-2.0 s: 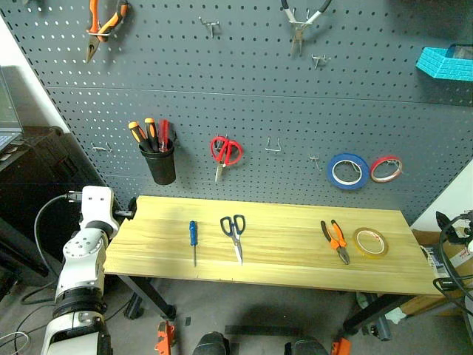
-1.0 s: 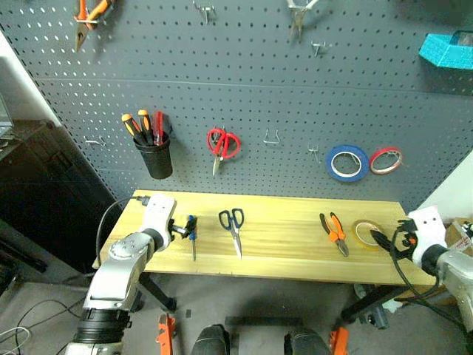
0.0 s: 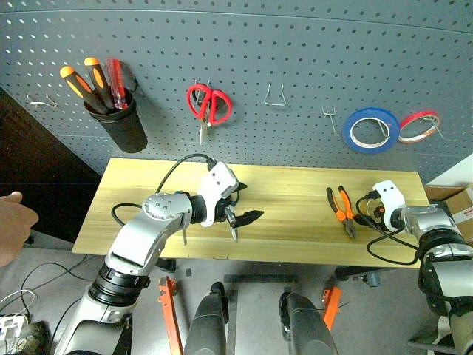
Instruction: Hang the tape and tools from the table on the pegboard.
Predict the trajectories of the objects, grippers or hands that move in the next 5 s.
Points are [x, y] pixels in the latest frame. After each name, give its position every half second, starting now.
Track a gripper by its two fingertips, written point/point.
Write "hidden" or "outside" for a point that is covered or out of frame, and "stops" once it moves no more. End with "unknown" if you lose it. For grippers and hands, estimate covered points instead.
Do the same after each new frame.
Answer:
yellow tape roll: [380, 210] [379, 209] [359, 182] [340, 144] [331, 134] [324, 129] [319, 130] [314, 130] [317, 131] [325, 132] [326, 132]
orange and black pliers: [342, 211] [341, 209] [337, 208] [340, 210] [340, 210] [338, 209] [334, 208] [330, 205] [300, 203] [260, 81] [268, 54]
left gripper: [248, 186]/[264, 212] [261, 189]/[275, 220] [240, 174]/[255, 207] [236, 165]/[251, 198] [233, 172]/[246, 206] [228, 188]/[238, 223] [224, 197]/[233, 233] [223, 197]/[232, 230] [189, 195]/[207, 220] [172, 152]/[198, 172] [186, 137]/[213, 155]
right gripper: [354, 217]/[378, 211] [362, 220]/[370, 214] [345, 199]/[353, 196] [324, 166]/[332, 162] [320, 173]/[333, 169] [323, 197]/[342, 193] [326, 212]/[346, 209] [328, 213]/[338, 211] [302, 217]/[310, 215] [258, 105]/[268, 103] [266, 79]/[276, 76]

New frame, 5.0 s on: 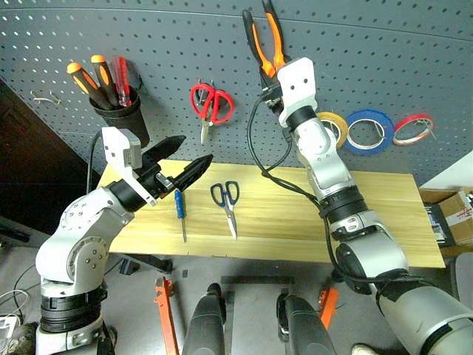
orange and black pliers: [268, 54] [276, 80] [287, 84] [282, 88] [279, 88] [276, 88] [278, 87] stops
blue-handled scissors: [228, 206] [230, 206] [231, 206] [229, 206] [228, 206] [228, 206] [220, 207] [216, 145] [210, 128] [206, 116] [213, 116]
left gripper: [186, 137]/[213, 155] [191, 138]/[218, 158] [192, 155]/[219, 172] [208, 214]/[239, 217] [217, 221]/[241, 220] [220, 216]/[233, 216] [214, 215]/[220, 217] [205, 159]/[213, 161] [202, 144]/[210, 146] [192, 148]/[216, 155] [165, 193]/[193, 194]
right gripper: [266, 79]/[276, 76] [273, 103]/[282, 101] [273, 123]/[301, 121] [262, 206]/[283, 184] [268, 217]/[288, 194] [277, 212]/[299, 191] [285, 205]/[308, 185] [287, 193]/[309, 166] [289, 178]/[312, 151] [282, 165]/[306, 136] [270, 195]/[292, 174]

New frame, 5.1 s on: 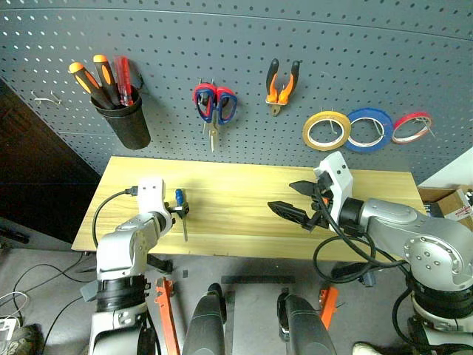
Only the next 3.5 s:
orange and black pliers: [281, 88] [279, 87] [279, 87] [284, 87] [282, 87] [282, 90] [281, 94] [281, 98]
blue screwdriver: [182, 212] [178, 214] [162, 195] [149, 89] [105, 33] [104, 55] [110, 85] [116, 115]
left gripper: [159, 204]/[187, 203] [165, 209]/[187, 209] [158, 191]/[166, 191] [144, 85]/[155, 86] [100, 27]/[111, 24] [111, 64]/[128, 63] [132, 114]/[157, 113] [152, 163]/[186, 164]
right gripper: [268, 203]/[289, 184] [260, 203]/[280, 181] [257, 195]/[274, 162] [261, 171]/[280, 136] [264, 150]/[285, 115] [273, 157]/[295, 125] [283, 166]/[306, 137] [293, 175]/[318, 149]

